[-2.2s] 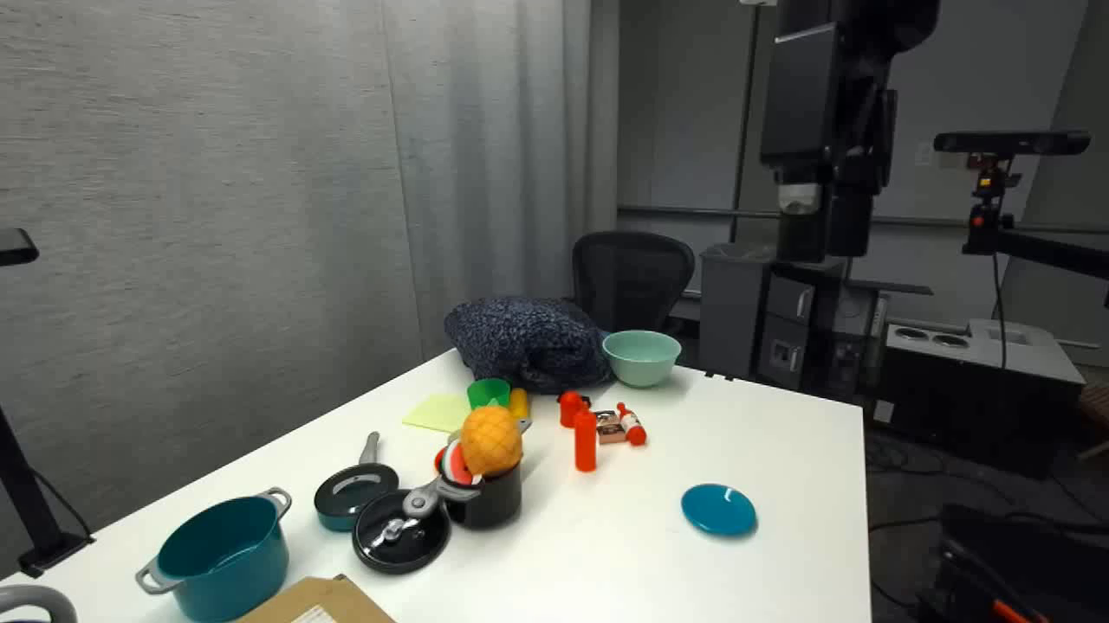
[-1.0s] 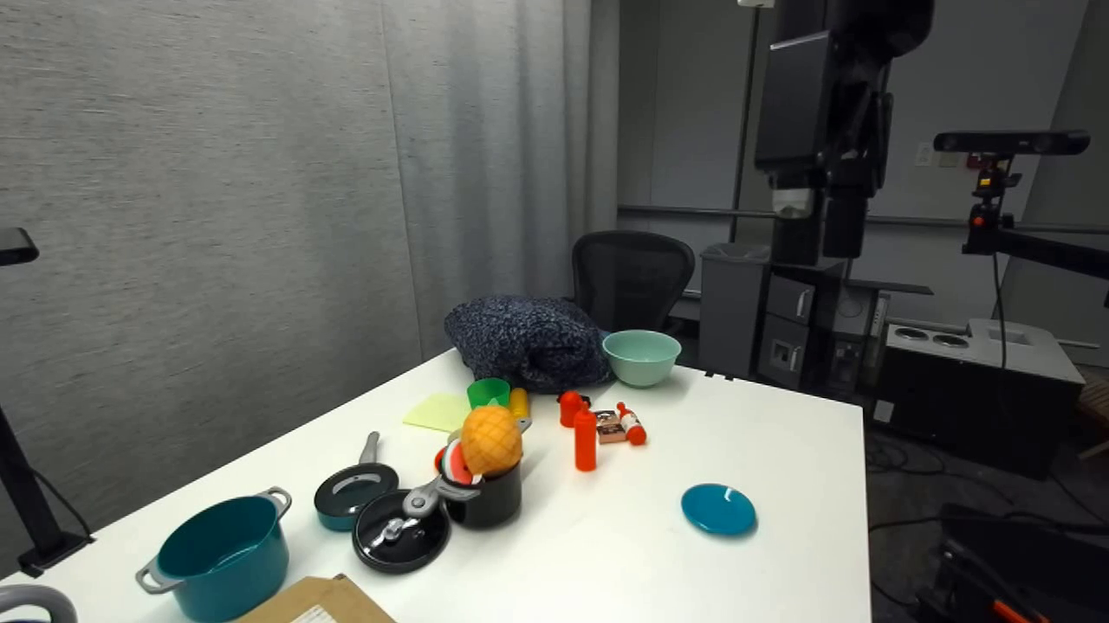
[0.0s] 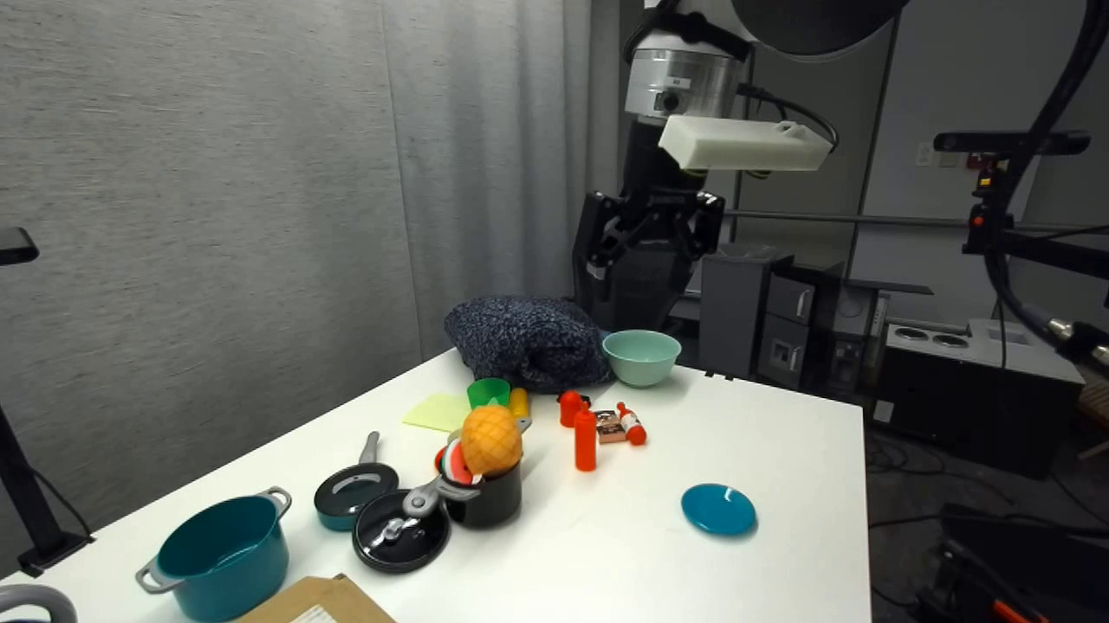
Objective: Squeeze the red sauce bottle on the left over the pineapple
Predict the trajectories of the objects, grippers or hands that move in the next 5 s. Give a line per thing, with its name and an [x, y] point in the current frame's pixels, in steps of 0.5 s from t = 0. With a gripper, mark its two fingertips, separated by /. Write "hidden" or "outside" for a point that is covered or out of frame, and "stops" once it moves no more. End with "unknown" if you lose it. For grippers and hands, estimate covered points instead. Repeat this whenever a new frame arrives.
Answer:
gripper: [672, 290]/[603, 298] [678, 300]/[608, 307] [690, 319]/[622, 314] [653, 330]/[594, 314] [634, 329]/[580, 311] [634, 329]/[580, 311] [634, 329]/[580, 311] [628, 354]/[576, 333] [623, 407]/[579, 383] [609, 440]/[568, 413] [598, 456]/[560, 428]

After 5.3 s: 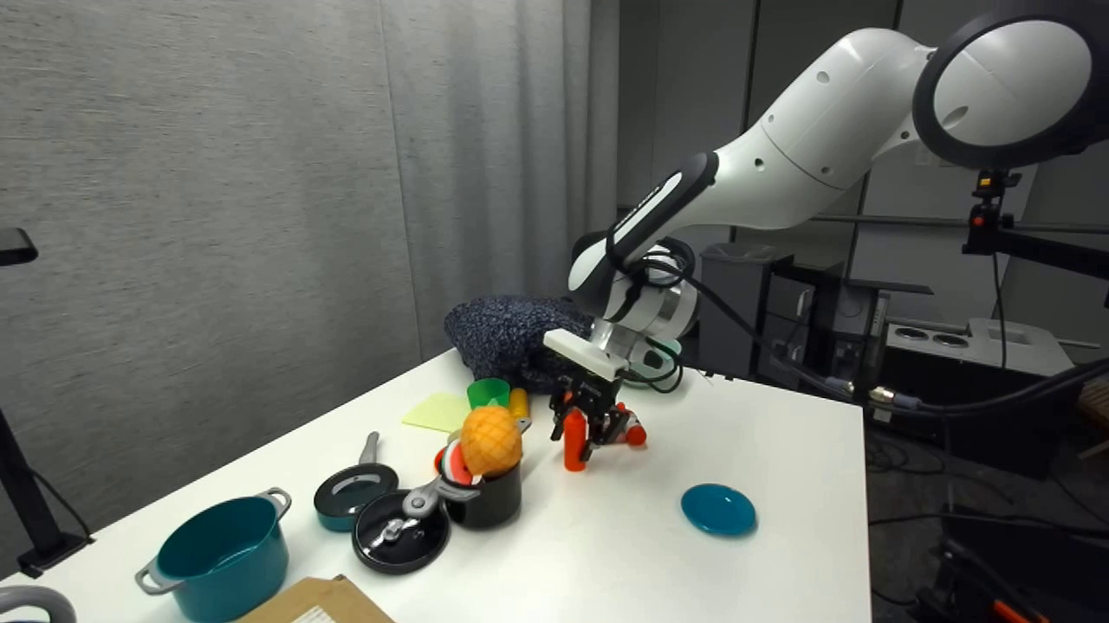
red squeeze sauce bottle: [575, 440] [580, 432] [569, 412] [544, 382] [539, 376] [544, 348] [516, 324] [489, 318] hidden hidden hidden
gripper: [585, 462]/[558, 442] [586, 450]/[573, 441] [579, 427]/[572, 423] [547, 390]/[540, 386] [546, 389]/[539, 384] [554, 355]/[546, 351] [524, 328]/[515, 325] [488, 316]/[479, 315] [480, 296]/[471, 298] [464, 309]/[455, 311] [467, 306]/[457, 308]

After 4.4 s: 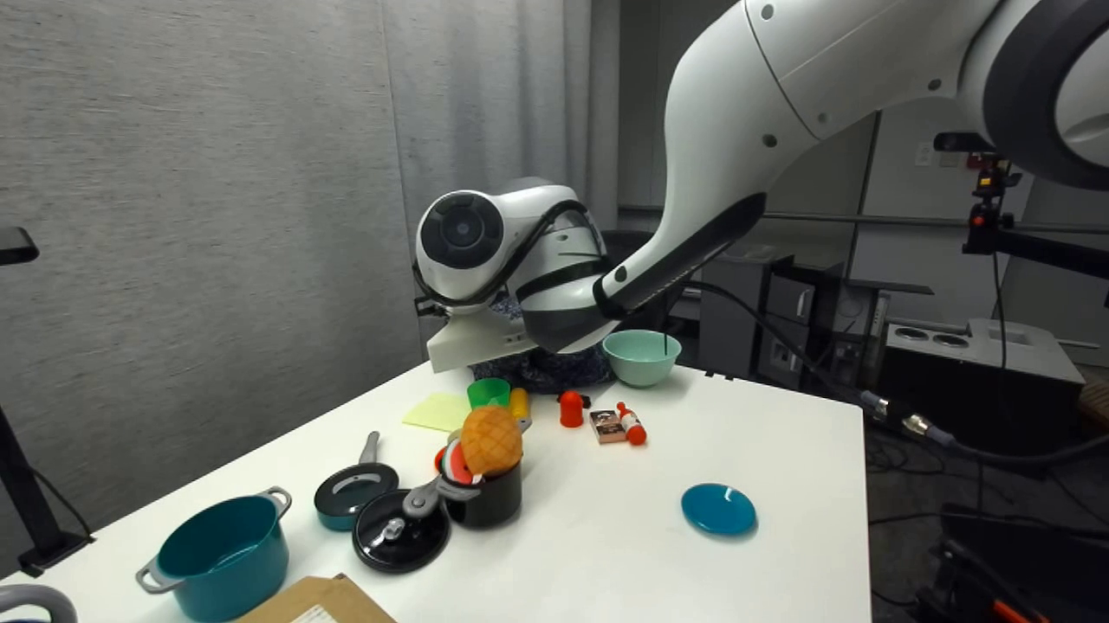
gripper: [466, 309]/[456, 311] [466, 307]/[456, 309] [466, 299]/[457, 302] [465, 316]/[455, 320] [471, 335]/[462, 338] [471, 320]/[461, 324] [475, 328]/[465, 331] [483, 331]/[473, 334] [496, 353]/[486, 355] [493, 334]/[484, 333] [500, 326]/[492, 321]

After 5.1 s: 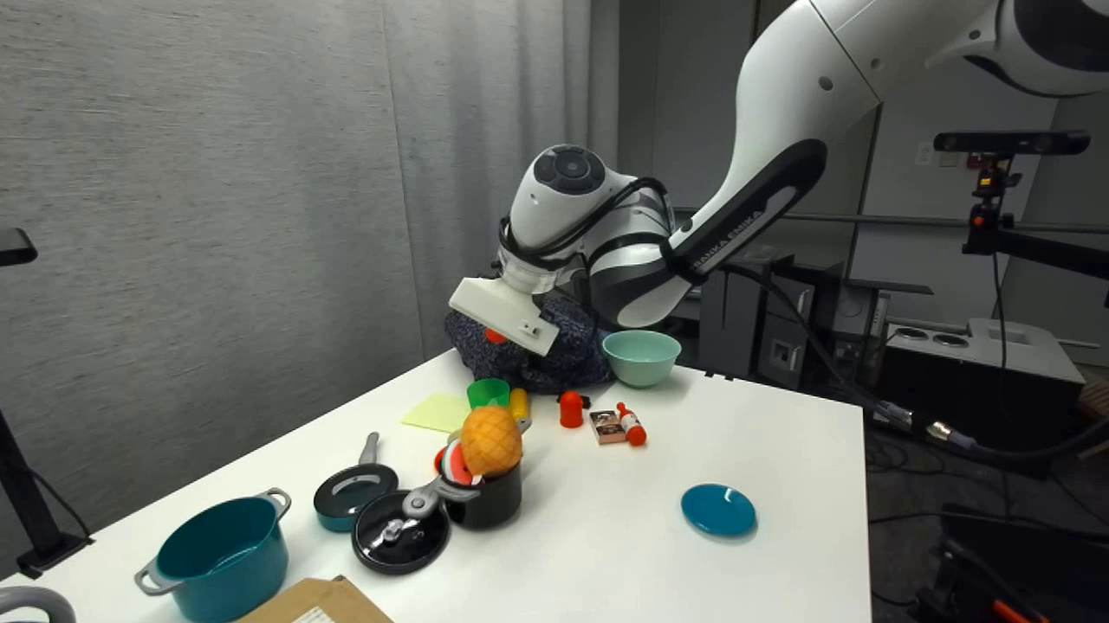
red squeeze sauce bottle: [496, 331] [497, 340] [505, 347] [543, 352] [573, 386] [590, 418] [594, 431] [605, 420] [603, 420] [562, 428] [554, 431]
red bottle with white label: [631, 424] [631, 424] [631, 424] [631, 424] [631, 424] [631, 424] [631, 424] [637, 424] [650, 422] [657, 420] [677, 415]
gripper: [504, 332]/[496, 327] [506, 338]/[497, 333] [503, 356]/[494, 351] [561, 359]/[553, 356] [588, 411]/[580, 409] [609, 440]/[600, 439] [602, 447]/[594, 446] [628, 430]/[614, 427] [650, 413]/[609, 406] [565, 419]/[516, 408] [547, 358]/[502, 345]

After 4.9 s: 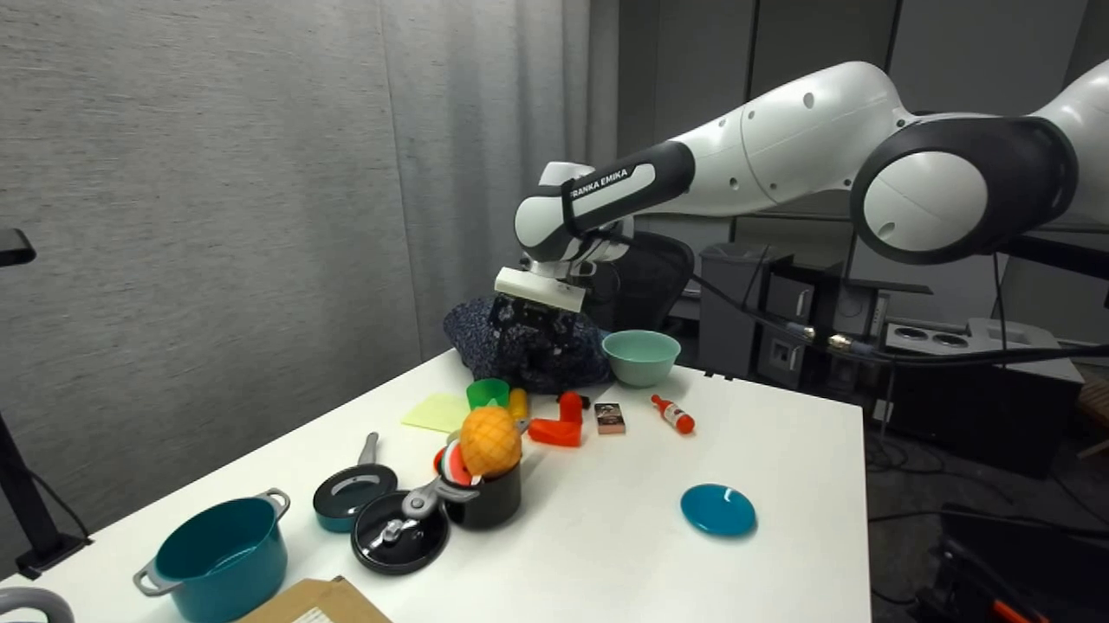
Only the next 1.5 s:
gripper: [549, 363]/[504, 351] [528, 364]/[482, 353] [542, 377]/[495, 375] [543, 387]/[497, 382]

